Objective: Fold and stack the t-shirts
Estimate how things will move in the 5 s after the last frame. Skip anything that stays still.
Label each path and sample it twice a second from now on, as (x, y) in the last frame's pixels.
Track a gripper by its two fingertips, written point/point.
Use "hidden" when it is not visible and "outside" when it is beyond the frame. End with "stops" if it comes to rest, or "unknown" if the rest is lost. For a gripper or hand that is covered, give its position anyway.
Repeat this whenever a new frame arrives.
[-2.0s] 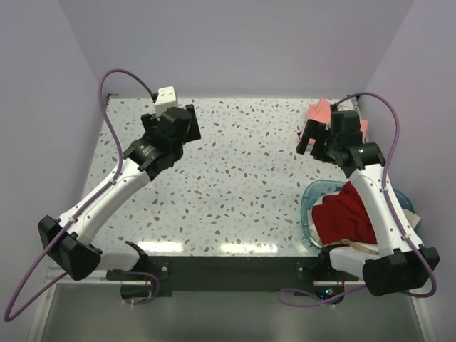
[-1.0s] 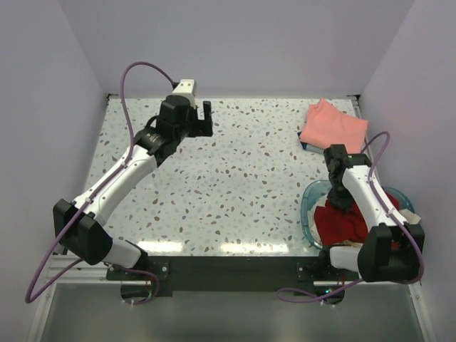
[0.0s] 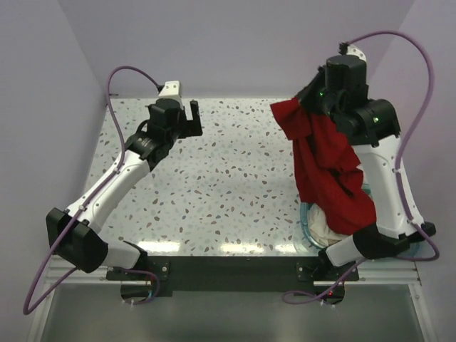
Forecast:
red t-shirt: (329, 167) (205, 97) (198, 166) (198, 167) (198, 167) (198, 167) (198, 166) (195, 162) (202, 140) (201, 130) (214, 104)
robot's left gripper: (173, 123)/(199, 122) (165, 125)/(191, 121) (147, 142)/(172, 137) (143, 157)/(165, 151) (153, 162)/(170, 157) (161, 160)/(168, 158) (163, 158)/(164, 158) (158, 142)/(159, 141) (130, 95)/(131, 95) (127, 85)/(128, 84) (129, 36)/(130, 36)
robot's right gripper: (301, 94)/(301, 94) (229, 60)/(229, 59) (262, 143)/(290, 146) (252, 158)/(277, 156) (258, 157)/(281, 158) (248, 172)/(263, 171) (248, 183)/(254, 182) (257, 177)/(257, 177) (285, 133)/(285, 133) (293, 124)/(293, 124) (304, 73)/(304, 73)

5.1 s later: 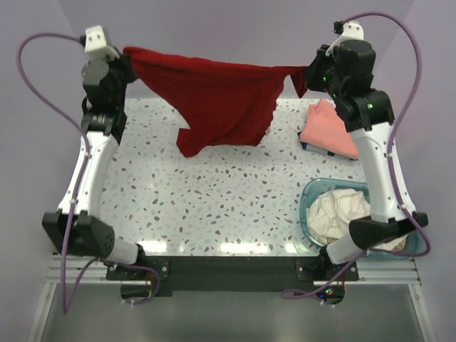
red t-shirt: (217, 97) (230, 132) (231, 141) (231, 141) (231, 141) (231, 141) (231, 141) (224, 144) (221, 146) stops
robot's left gripper: (126, 55)/(127, 55) (130, 162)/(146, 152) (181, 157)/(193, 153) (192, 142)/(199, 140) (194, 144)/(199, 143) (194, 149)/(198, 148) (191, 144)/(191, 144) (156, 141)/(156, 141) (151, 147)/(151, 147) stops
robot's right gripper: (307, 70)/(307, 70) (265, 203)/(282, 200) (264, 188)/(282, 187) (268, 186)/(287, 185) (272, 184)/(290, 184) (272, 183)/(290, 184) (274, 180)/(292, 182) (276, 176)/(293, 178) (268, 176)/(280, 178) (270, 183)/(275, 183) (274, 185)/(276, 186)

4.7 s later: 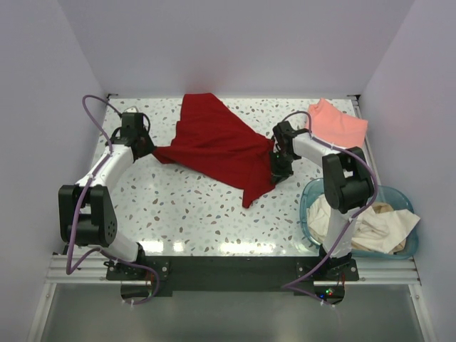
red t-shirt: (221, 148) (221, 146) (217, 137) (217, 113) (204, 102) (210, 135) (223, 93) (220, 94) (219, 144) (202, 173) (200, 176)
robot's left gripper: (150, 150)/(150, 150) (145, 151)/(145, 151) (142, 139)/(142, 139) (113, 60)/(113, 60) (56, 45)/(56, 45) (133, 82)/(133, 82) (106, 52)/(106, 52) (48, 30)/(48, 30) (119, 72)/(119, 72) (136, 120)/(151, 109) (154, 149)/(169, 139)
robot's right gripper: (272, 184)/(274, 184) (281, 184)/(281, 184) (288, 148)/(288, 148) (304, 71)/(304, 71) (358, 3)/(358, 3) (293, 58)/(293, 58) (320, 22)/(320, 22) outside (303, 23)/(303, 23) (259, 116)/(277, 122) (232, 132)/(251, 133)

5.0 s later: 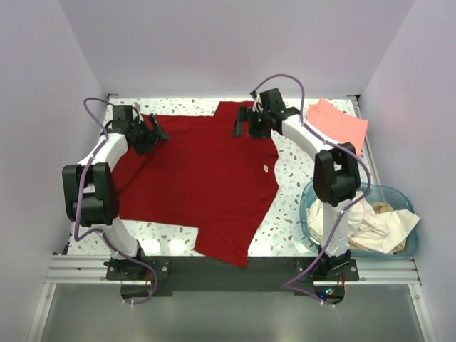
red t-shirt: (199, 176) (199, 176) (208, 174) (217, 173) stops
robot's left gripper: (154, 149)/(169, 139) (144, 147)/(161, 137) (139, 150)/(157, 141) (137, 123)/(149, 117) (142, 120)/(150, 117) (143, 117)/(150, 114) (146, 114)/(146, 114) (145, 102)/(145, 102) (145, 105)/(147, 104) (131, 109)/(145, 100) (148, 141)/(163, 132)
robot's right gripper: (232, 136)/(251, 137) (240, 156)/(259, 158) (248, 154)/(268, 157) (263, 149)/(282, 153) (262, 149)/(282, 153) (262, 149)/(282, 153) (262, 149)/(282, 153) (262, 149)/(282, 153) (262, 149)/(282, 153) (263, 149)/(282, 153) (262, 154)/(282, 158)

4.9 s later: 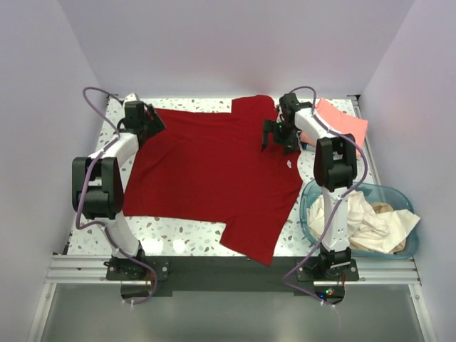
red t-shirt: (217, 172) (217, 172) (216, 167) (218, 161) stops
robot's left gripper: (147, 133)/(162, 125) (150, 156)/(167, 146) (146, 150)/(163, 140) (150, 138)/(167, 131) (128, 129)/(148, 119) (119, 192)/(129, 184) (123, 200)/(131, 194) (124, 195)/(128, 192) (128, 190)/(128, 190) (132, 191)/(132, 191) (133, 191)/(133, 191)
robot's right gripper: (262, 151)/(282, 155) (259, 164)/(280, 168) (260, 159)/(280, 163) (262, 150)/(282, 154) (260, 140)/(280, 145) (261, 148)/(281, 153) (263, 157)/(283, 162) (262, 171)/(283, 174) (264, 222)/(284, 221) (263, 239)/(277, 240) (262, 242)/(273, 244)

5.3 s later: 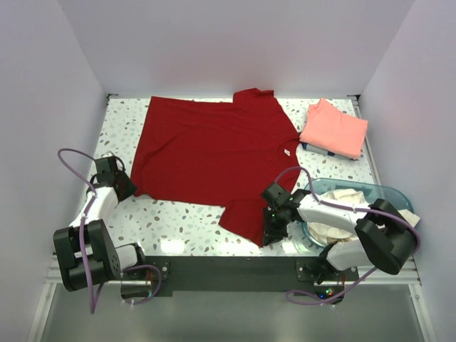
red t-shirt: (219, 159) (220, 161) (222, 169) (222, 167) (221, 159) (220, 151) (219, 148) stops
robot's left gripper: (133, 191)/(133, 191) (131, 195)/(131, 195) (126, 197)/(126, 197) (128, 199)/(128, 199) (131, 177)/(131, 176) (133, 160)/(133, 160) (135, 157)/(135, 157) (127, 154)/(144, 145) (149, 166)/(166, 156) (151, 174)/(166, 161) (150, 176)/(166, 164)
robot's right gripper: (262, 244)/(264, 244) (268, 247)/(268, 247) (279, 254)/(279, 254) (276, 221)/(276, 221) (276, 183)/(276, 183) (280, 153)/(280, 153) (284, 144)/(284, 144) (273, 138)/(288, 140) (278, 166)/(290, 168) (264, 173)/(274, 175) (251, 178)/(260, 180)

